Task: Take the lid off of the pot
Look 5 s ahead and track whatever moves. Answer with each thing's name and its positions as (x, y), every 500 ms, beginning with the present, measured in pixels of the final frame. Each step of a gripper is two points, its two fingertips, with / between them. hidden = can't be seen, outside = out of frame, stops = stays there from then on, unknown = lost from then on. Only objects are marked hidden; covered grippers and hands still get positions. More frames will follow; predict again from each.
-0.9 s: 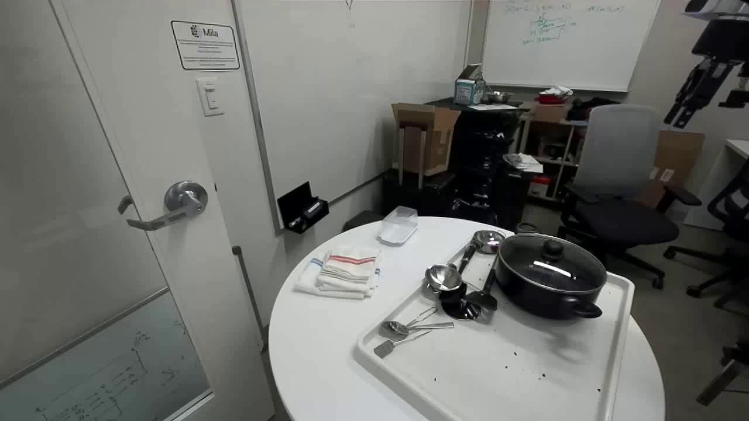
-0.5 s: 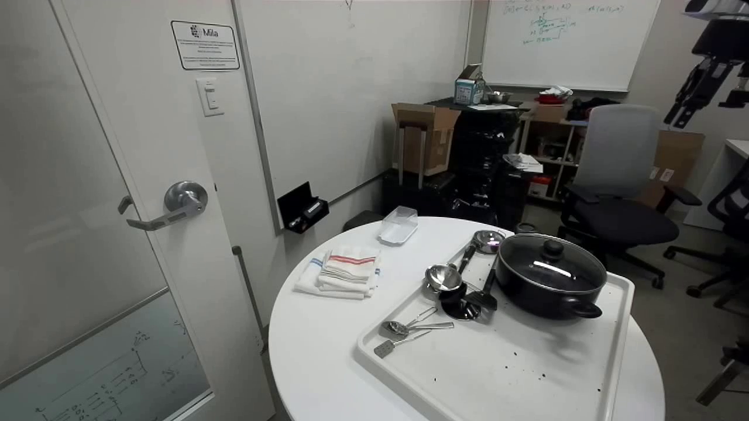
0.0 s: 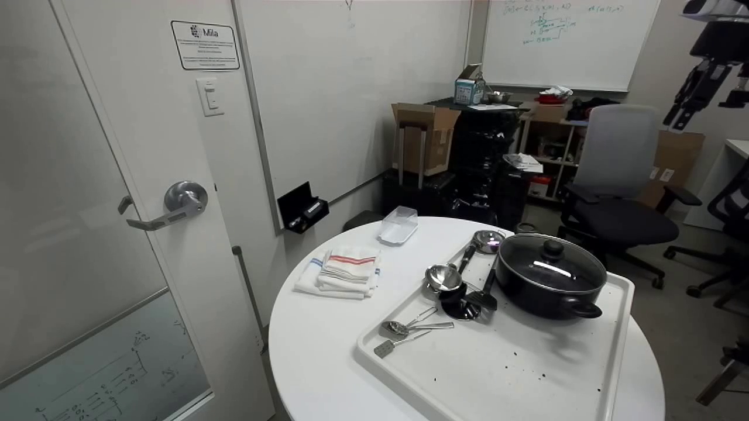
gripper: (667, 125)/(672, 132) (654, 144)/(656, 153) (632, 166)/(629, 177) (612, 184)/(607, 197) (593, 202)/(585, 215) (578, 214)/(567, 228) (575, 230)/(565, 245) (570, 237)/(561, 252) (563, 243)/(555, 257) stops

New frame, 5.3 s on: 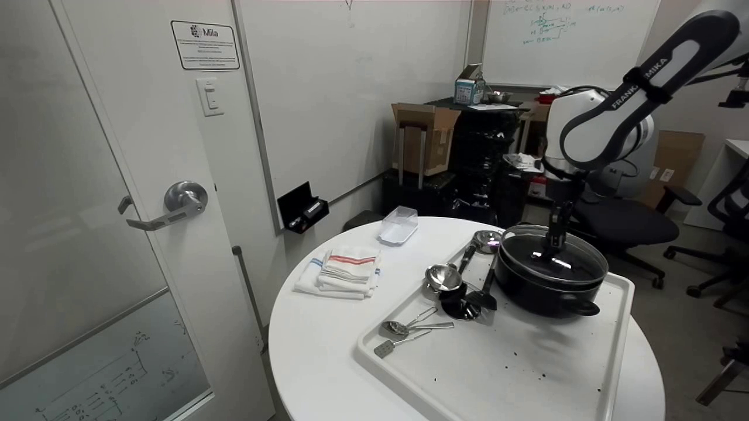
glass pot lid with black knob: (554, 254) (557, 245) (554, 262) (551, 283) (551, 314) (551, 341) (550, 355) (546, 367) (534, 370) (527, 371) (525, 372)
gripper: (560, 239)/(556, 247) (563, 230)/(560, 238) (557, 242)/(557, 253) (550, 260)/(557, 276) (546, 287)/(559, 307) (544, 309)/(560, 331) (543, 323)/(559, 346) (540, 337)/(555, 359) (528, 341)/(543, 363) (523, 344)/(537, 364) (517, 337)/(537, 364)

